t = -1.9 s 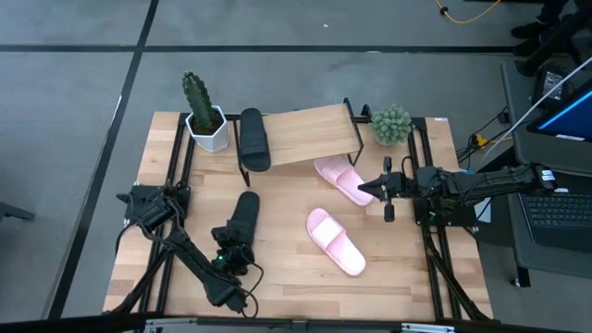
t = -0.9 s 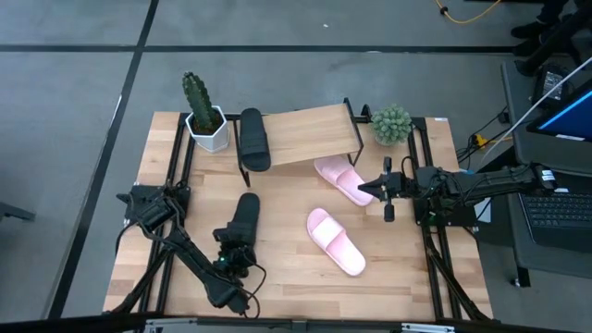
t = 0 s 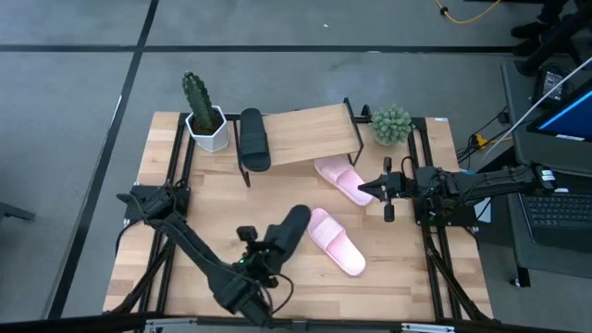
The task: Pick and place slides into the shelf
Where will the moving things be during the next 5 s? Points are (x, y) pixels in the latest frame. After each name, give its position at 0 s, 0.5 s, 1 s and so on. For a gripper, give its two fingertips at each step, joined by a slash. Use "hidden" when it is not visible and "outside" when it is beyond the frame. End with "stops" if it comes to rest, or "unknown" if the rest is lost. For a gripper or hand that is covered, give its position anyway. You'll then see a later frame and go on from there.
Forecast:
black slide sandal: (284, 239) (310, 189) (308, 136) (300, 117) (296, 117) (292, 126) (289, 130) (286, 133) stops
robot's left gripper: (275, 238)/(275, 238) (298, 197)/(298, 197) (297, 144)/(298, 144) (291, 119)/(291, 119) (290, 122)/(290, 122) (287, 129)/(287, 129) (283, 134)/(283, 134) (281, 135)/(281, 135) (281, 135)/(281, 135) (278, 135)/(279, 136) (278, 139)/(279, 141)

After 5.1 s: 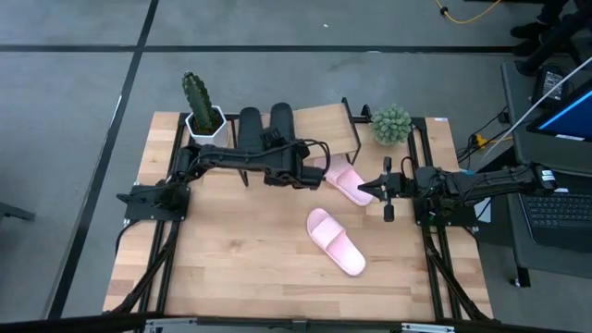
robot's left gripper: (278, 140)/(279, 142) (278, 140)/(281, 147) (283, 145)/(287, 153) (289, 150)/(292, 157) (286, 156)/(286, 156) (296, 185)/(296, 185) (291, 199)/(291, 199) (276, 193)/(276, 193) (256, 184)/(256, 184) stops
robot's right gripper: (358, 188)/(358, 187) (358, 188)/(358, 187) (358, 189)/(358, 187) (358, 189)/(358, 188) (358, 189)/(358, 187) (358, 189)/(358, 187) (358, 190)/(358, 189) (358, 180)/(358, 178) (326, 159)/(327, 155) (296, 159)/(297, 152) (291, 151)/(292, 143)

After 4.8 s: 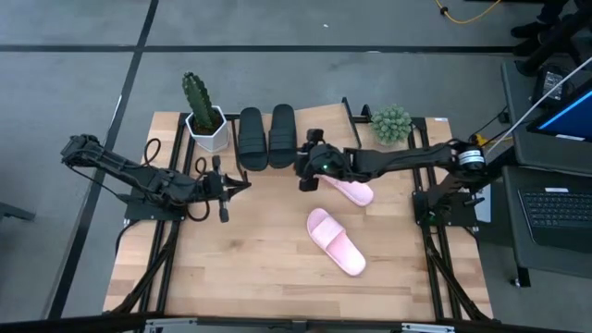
robot's right gripper: (291, 157)/(292, 149) (291, 149)/(293, 142) (293, 146)/(296, 138) (294, 144)/(295, 140) (292, 145)/(292, 145) (289, 146)/(289, 146) (290, 149)/(290, 146) (289, 152)/(290, 144) (290, 153)/(291, 144) (315, 160)/(317, 151) (337, 189)/(337, 179)

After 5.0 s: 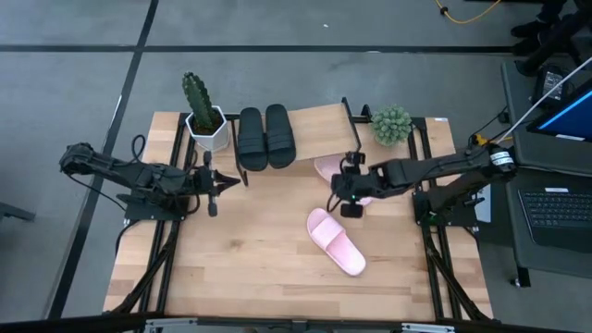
pink slide sandal: (336, 241) (336, 241) (336, 241) (336, 241) (336, 241) (336, 241) (336, 241) (329, 241) (333, 212) (331, 178) (320, 147)
robot's left gripper: (241, 181)/(241, 181) (241, 180)/(241, 180) (242, 184)/(242, 184) (241, 198)/(241, 198) stops
robot's right gripper: (337, 189)/(337, 179) (342, 219)/(342, 211) (341, 236)/(341, 228) (340, 243)/(340, 236) (336, 242)/(334, 235) (334, 241)/(332, 234) (332, 238)/(332, 237) (328, 230)/(328, 229) (331, 209)/(331, 209) (335, 169)/(335, 169) (320, 130)/(320, 130)

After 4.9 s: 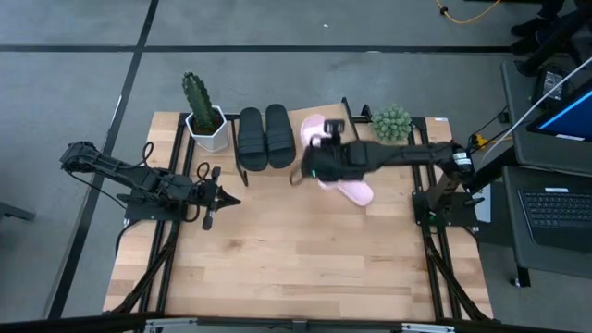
pink slide sandal: (322, 152) (314, 127) (308, 124) (307, 124) (307, 125) stops
robot's right gripper: (324, 140)/(324, 140) (316, 111)/(316, 111) (311, 112)/(311, 112) (311, 111)/(311, 110) (309, 113)/(309, 113) (306, 116)/(306, 116) (304, 119)/(304, 116) (301, 121)/(302, 115) (302, 123)/(303, 115) (323, 144)/(324, 137) (321, 174)/(323, 167)

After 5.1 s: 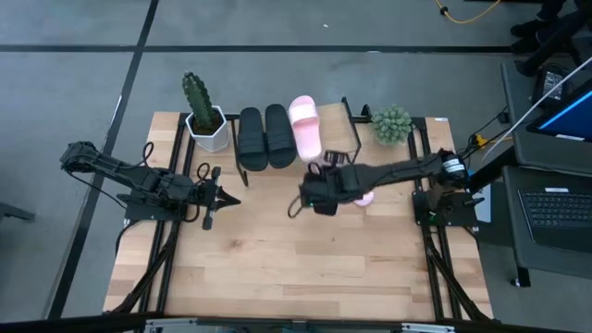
pink slide sandal: (343, 179) (343, 179) (343, 179) (343, 179) (343, 179) (343, 179) (343, 179) (339, 182) (333, 187) (330, 201) (332, 206)
robot's right gripper: (321, 180)/(322, 173) (334, 187)/(336, 181) (344, 188)/(345, 181) (344, 183)/(345, 176) (343, 177)/(343, 170) (341, 177)/(341, 171) (340, 174)/(340, 169) (339, 173)/(339, 173) (331, 174)/(331, 174) (330, 189)/(330, 189) (336, 195)/(336, 195)

